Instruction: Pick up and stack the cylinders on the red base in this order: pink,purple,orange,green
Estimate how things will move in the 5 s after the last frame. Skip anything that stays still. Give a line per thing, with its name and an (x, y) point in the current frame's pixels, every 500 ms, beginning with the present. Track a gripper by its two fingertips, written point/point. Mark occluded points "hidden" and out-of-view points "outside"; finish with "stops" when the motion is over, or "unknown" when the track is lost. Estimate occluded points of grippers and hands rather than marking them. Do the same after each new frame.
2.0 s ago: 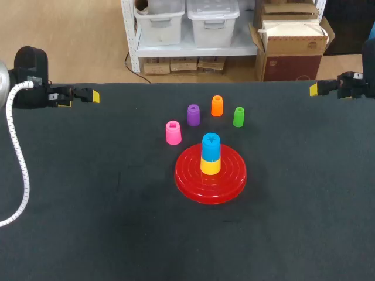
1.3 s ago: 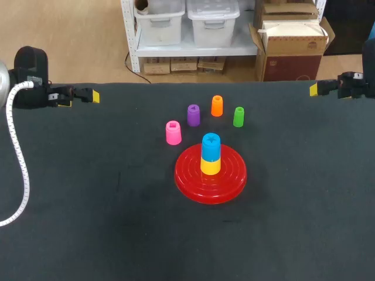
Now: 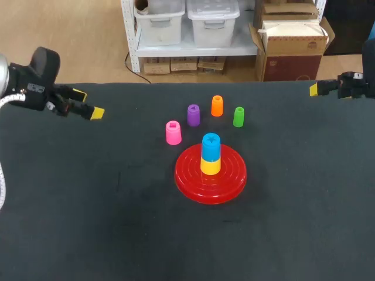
left gripper: (103, 114)/(86, 97) (112, 118)/(97, 98) (119, 120)/(105, 98) stops
right gripper: (311, 91)/(339, 97) (311, 91)/(339, 97) (311, 91)/(339, 97) (307, 86)/(335, 87) (272, 85)/(295, 78) (218, 88)/(233, 72) (190, 102)/(200, 82) (173, 116)/(178, 95) (170, 124)/(176, 102) (169, 130)/(176, 108) (171, 135)/(177, 113)

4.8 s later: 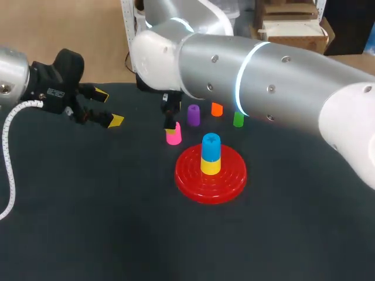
pink cylinder: (173, 133) (173, 133) (173, 127) (173, 122) (172, 116) (195, 112) (213, 110) (215, 115) (213, 122) (211, 128) (211, 129)
right gripper: (170, 133)/(176, 111) (172, 139)/(178, 116) (172, 131)/(177, 113) (172, 123)/(175, 110) (172, 115)/(173, 107) (197, 111)/(197, 102) (218, 108)/(216, 99) (222, 114)/(219, 104) (219, 120)/(216, 110) (217, 126)/(213, 116) (216, 127)/(213, 117)

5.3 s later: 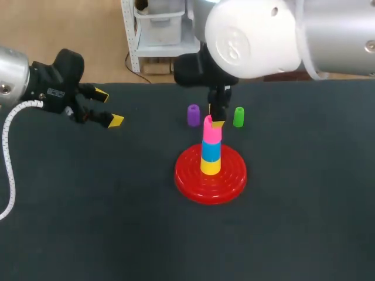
right gripper: (217, 127)/(214, 117) (215, 132)/(212, 122) (212, 132)/(209, 121) (209, 132)/(206, 121) (210, 114)/(206, 86) (205, 109)/(206, 84) (198, 107)/(202, 84) (196, 103)/(203, 81) (197, 107)/(204, 85) (198, 113)/(203, 92) (194, 114)/(197, 94)

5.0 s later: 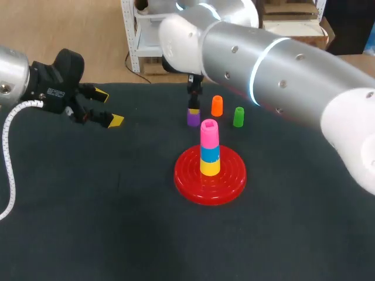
purple cylinder: (193, 115) (193, 115) (193, 115) (191, 104) (182, 86) (193, 93) (209, 108) (211, 112) (209, 114) (209, 117) (210, 120)
right gripper: (194, 114)/(197, 94) (193, 119)/(194, 100) (193, 114)/(193, 107) (191, 101)/(192, 94) (184, 83)/(183, 75) (195, 88)/(193, 79) (211, 103)/(208, 93) (212, 109)/(210, 99) (209, 112)/(209, 102) (211, 115)/(210, 105) (211, 119)/(211, 108)

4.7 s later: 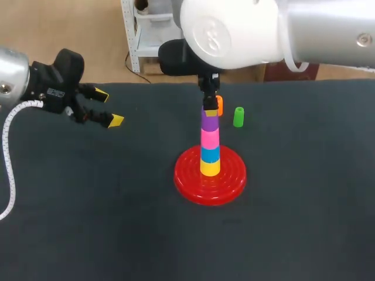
right gripper: (212, 116)/(211, 106) (211, 121)/(211, 110) (206, 107)/(210, 85) (211, 99)/(217, 78) (214, 94)/(221, 74) (207, 101)/(215, 82) (209, 104)/(220, 86) (209, 106)/(221, 90) (210, 107)/(223, 92) (211, 107)/(223, 94) (213, 99)/(219, 91)

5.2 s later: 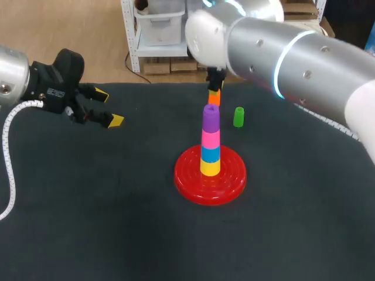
orange cylinder: (214, 97) (202, 72) (204, 79) (210, 90) (213, 96) (212, 97) (211, 98) (212, 100) stops
right gripper: (213, 94)/(218, 88) (204, 67)/(203, 60) (206, 72)/(204, 63) (212, 83)/(209, 73) (216, 91)/(212, 80) (215, 92)/(212, 82) (214, 94)/(211, 84) (215, 96)/(213, 86) (216, 99)/(213, 89) (215, 97)/(213, 83) (213, 88)/(213, 65)

